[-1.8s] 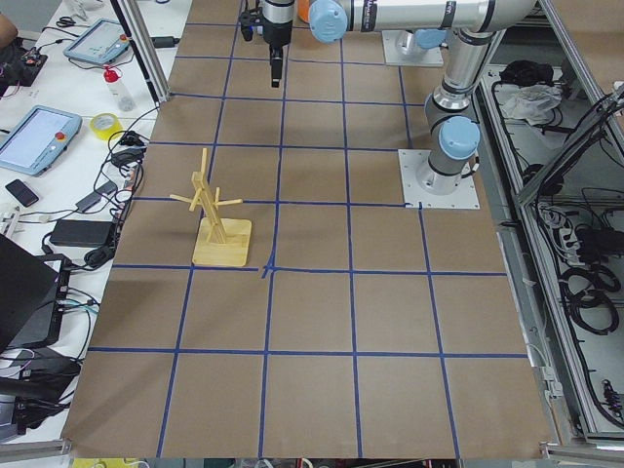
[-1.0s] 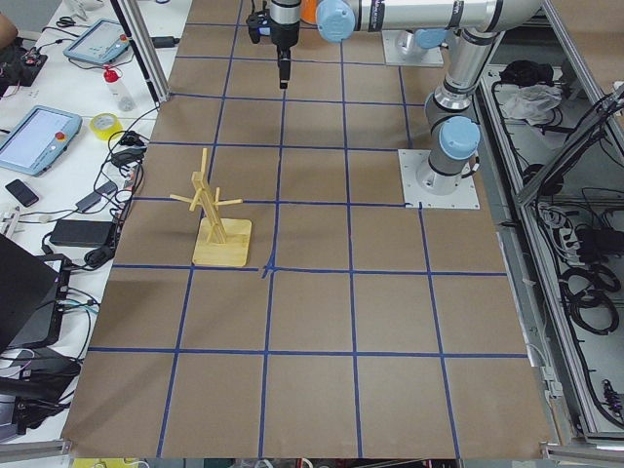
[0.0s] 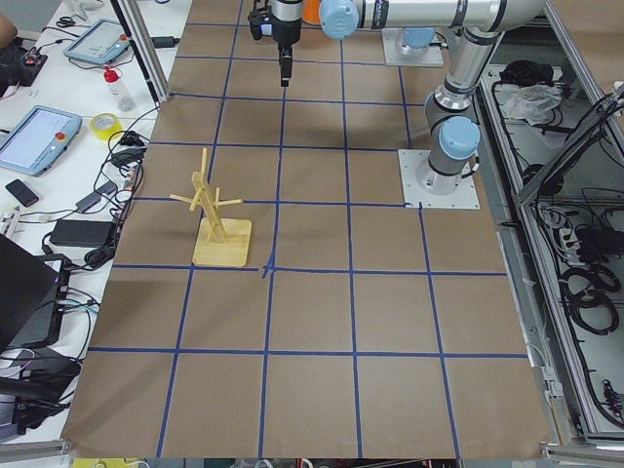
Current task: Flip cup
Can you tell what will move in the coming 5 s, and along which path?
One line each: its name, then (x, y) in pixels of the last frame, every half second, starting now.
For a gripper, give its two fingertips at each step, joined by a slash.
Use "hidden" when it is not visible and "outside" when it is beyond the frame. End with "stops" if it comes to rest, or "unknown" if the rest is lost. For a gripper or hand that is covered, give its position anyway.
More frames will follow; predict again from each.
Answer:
light blue cup: hidden hidden hidden hidden hidden hidden hidden hidden (275, 75) (277, 85) (279, 95)
robot's right gripper: (258, 6)/outside (254, 20)/(260, 8) (256, 26)/(261, 14) (259, 31)/(264, 19) (260, 36)/(264, 24) (262, 37)/(265, 26) (261, 30)/(261, 19) (264, 52)/(257, 42) (287, 89)/(272, 81) (293, 103)/(274, 99) (289, 110)/(270, 106)

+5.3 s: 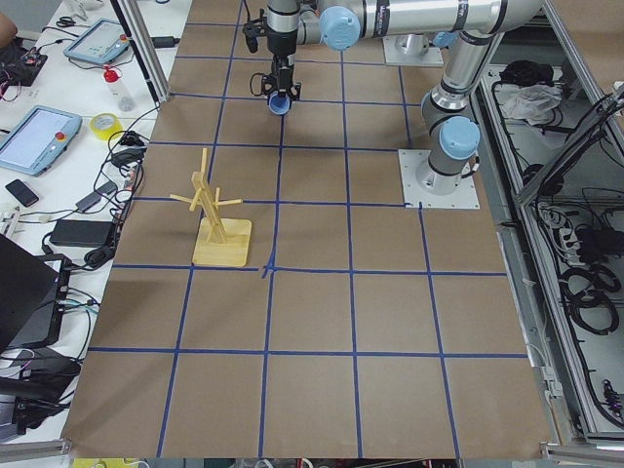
light blue cup: (280, 101) (278, 104) (277, 106) (276, 108) (276, 108) (276, 108) (275, 109) (274, 109) (265, 111) (250, 115) (235, 129)
robot's left gripper: (281, 98)/(278, 79) (281, 99)/(278, 79) (282, 100)/(278, 80) (284, 111)/(280, 91) (278, 114)/(275, 92) (271, 112)/(269, 89) (266, 116)/(264, 93) (272, 115)/(269, 93) (271, 109)/(269, 100) (251, 108)/(250, 106) (230, 113)/(230, 112)
robot's right gripper: (289, 111)/(270, 107) (288, 109)/(267, 104) (281, 93)/(260, 87) (282, 44)/(263, 37) (295, 4)/outside outside outside outside outside outside outside

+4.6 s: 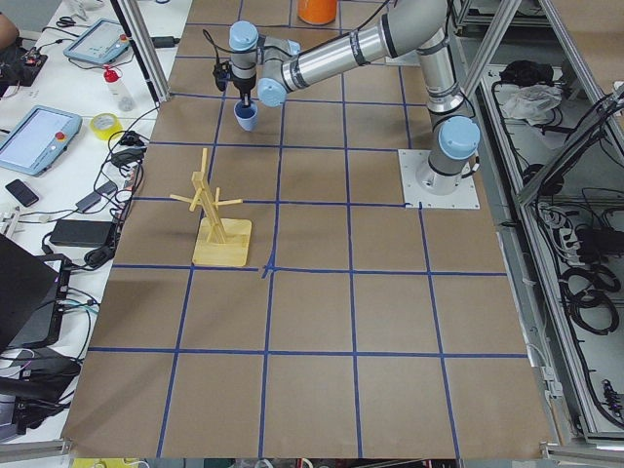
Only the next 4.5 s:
light blue cup: (246, 116) (231, 134) (224, 148) (230, 155) (233, 159) stops
robot's left gripper: (244, 108)/(244, 106) (226, 119)/(226, 119) (224, 142)/(224, 141) (232, 150)/(233, 149) (233, 152)/(235, 146) (239, 133)/(242, 116) (263, 102)/(265, 83) (284, 88)/(284, 69) (285, 87)/(285, 68) (286, 84)/(285, 64)

